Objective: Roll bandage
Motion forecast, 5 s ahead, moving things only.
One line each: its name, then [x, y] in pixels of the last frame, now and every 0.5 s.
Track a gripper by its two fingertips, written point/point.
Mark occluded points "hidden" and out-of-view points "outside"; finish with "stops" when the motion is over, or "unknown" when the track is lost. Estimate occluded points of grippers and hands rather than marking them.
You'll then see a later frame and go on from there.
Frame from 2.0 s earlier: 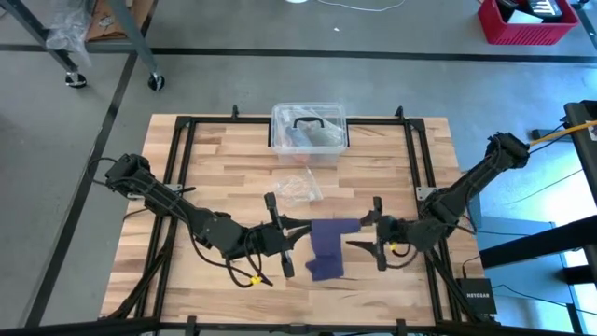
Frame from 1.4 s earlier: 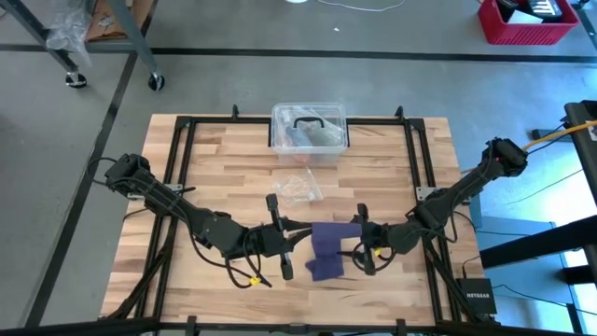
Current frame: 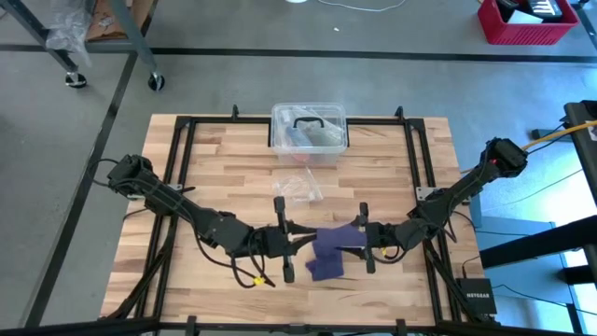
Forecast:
purple bandage: [332, 249] [331, 252] [331, 250] [331, 246] [330, 239] [332, 239] [334, 243] [333, 235] [332, 224] [335, 230] [338, 225]
robot's left gripper: [324, 231]/[324, 232] [321, 236]/[321, 237] [322, 232]/[322, 233] [322, 236]/[322, 236] [314, 216]/[314, 216] [312, 206]/[312, 206] [319, 214]/[319, 214] [328, 220]/[328, 220] [331, 218]/[331, 218] [330, 219]/[330, 219] [326, 212]/[326, 212]
robot's right gripper: [335, 248]/[334, 231] [348, 252]/[346, 235] [343, 250]/[342, 234] [331, 240]/[331, 231] [332, 252]/[332, 252] [339, 269]/[339, 269] [339, 270]/[339, 269] [339, 257]/[339, 257] [336, 210]/[336, 210] [332, 208]/[332, 208] [365, 260]/[365, 259]

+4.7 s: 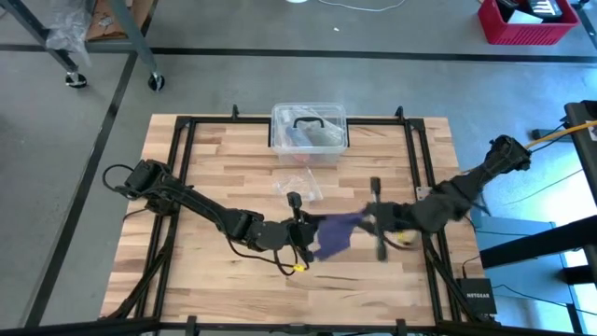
purple bandage: [336, 232] [339, 220] [343, 207] [341, 210] [334, 212] [329, 216] [327, 226] [328, 231] [330, 231] [334, 227] [340, 222]
robot's left gripper: [328, 216]/[328, 216] [329, 216]/[329, 216] [329, 222]/[329, 222] [331, 222]/[331, 222] [322, 214]/[322, 214] [319, 214]/[319, 214] [319, 214]/[319, 214] [321, 218]/[321, 219] [323, 218]/[323, 219] [323, 219]/[323, 220] [320, 227]/[320, 228]
robot's right gripper: [341, 223]/[341, 223] [362, 239]/[362, 239] [350, 181]/[350, 181] [337, 171]/[340, 165] [332, 186]/[338, 169] [335, 193]/[340, 176] [350, 212]/[353, 196] [347, 238]/[347, 222] [338, 247]/[338, 232] [340, 257]/[340, 256] [362, 186]/[362, 186]

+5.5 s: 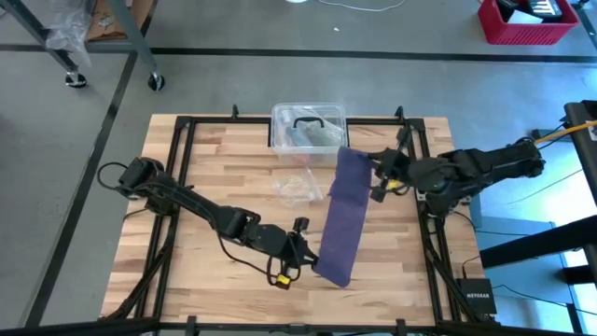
purple bandage: [345, 217] [345, 225] [329, 245] [325, 248] [330, 253] [339, 246] [345, 240] [347, 243] [347, 243] [343, 238] [341, 237]
robot's left gripper: [320, 263]/[319, 264] [315, 268]/[314, 269] [316, 265]/[316, 266] [316, 263]/[316, 264] [320, 262]/[320, 263] [335, 229]/[335, 230] [335, 225]/[335, 225] [334, 228]/[334, 229] [332, 243]/[332, 243] [324, 215]/[324, 215] [324, 220]/[324, 220]
robot's right gripper: [359, 155]/[359, 154] [354, 176]/[359, 159] [366, 204]/[368, 185] [372, 205]/[376, 187] [371, 243]/[369, 223] [364, 251]/[363, 230] [352, 241]/[352, 222] [345, 235]/[345, 229] [345, 232]/[345, 231] [346, 237]/[346, 236] [356, 237]/[354, 222]

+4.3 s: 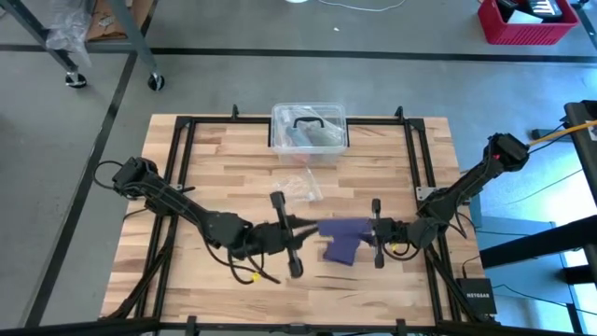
purple bandage: [344, 238] [342, 237] [340, 236] [341, 236] [342, 235] [349, 245] [362, 256] [352, 220] [342, 214] [339, 212] [336, 210]
robot's left gripper: [326, 221]/[326, 221] [324, 218]/[324, 218] [324, 219]/[324, 220] [325, 222]/[325, 223] [324, 221]/[324, 221] [316, 205]/[316, 205] [327, 226]/[327, 226] [331, 248]/[331, 248] [332, 245]/[332, 245] [329, 236]/[329, 236] [327, 234]/[327, 234]
robot's right gripper: [346, 234]/[346, 233] [349, 239]/[348, 231] [358, 241]/[356, 224] [341, 237]/[342, 222] [337, 247]/[337, 245] [363, 289]/[363, 289] [372, 274]/[372, 273] [346, 173]/[346, 172] [320, 177]/[323, 167] [322, 186]/[326, 173] [321, 188]/[326, 177]

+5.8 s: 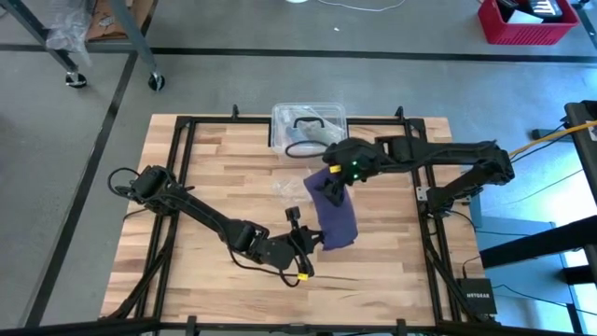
purple bandage: [333, 207] [335, 202] [340, 201] [345, 197] [349, 211] [353, 231] [355, 230] [356, 223] [350, 208] [338, 231] [330, 245]
robot's left gripper: [326, 234]/[326, 234] [326, 234]/[326, 234] [325, 234]/[325, 235] [325, 234]/[326, 235] [328, 246]/[328, 247] [322, 262]/[322, 263] [321, 237]/[321, 238] [311, 252]/[310, 252] [283, 218]/[283, 219] [306, 251]/[306, 252] [323, 235]/[323, 236]
robot's right gripper: [315, 186]/[322, 172] [322, 176]/[330, 160] [336, 174]/[346, 159] [345, 152]/[356, 136] [344, 171]/[349, 152] [359, 200]/[360, 180] [375, 208]/[377, 188] [370, 200]/[373, 179] [379, 207]/[381, 188] [355, 221]/[355, 201] [361, 243]/[361, 222]

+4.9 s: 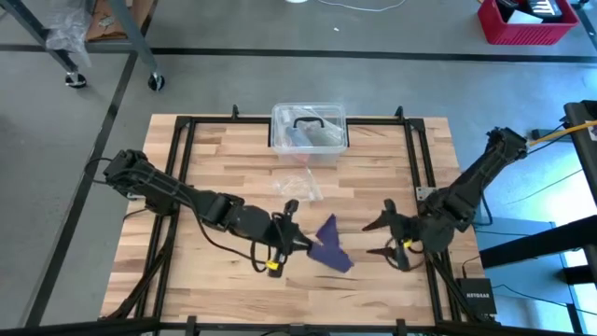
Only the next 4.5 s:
purple bandage: [329, 248] [334, 230] [340, 211] [339, 216] [333, 219] [336, 228] [339, 232] [338, 245] [337, 234] [328, 222]
robot's left gripper: [318, 243]/[318, 244] [323, 207]/[323, 207] [322, 209]/[322, 210] [320, 217]/[320, 218] [312, 221]/[312, 221] [313, 217]/[313, 218] [321, 229]/[321, 230] [321, 241]/[321, 242] [316, 229]/[316, 230] [315, 209]/[316, 210]
robot's right gripper: [365, 250]/[362, 229] [358, 240]/[360, 219] [348, 218]/[352, 198] [350, 209]/[353, 198] [354, 204]/[354, 203] [353, 218]/[353, 215] [350, 233]/[351, 216] [346, 212]/[346, 211] [341, 221]/[341, 220] [339, 228]/[341, 217]

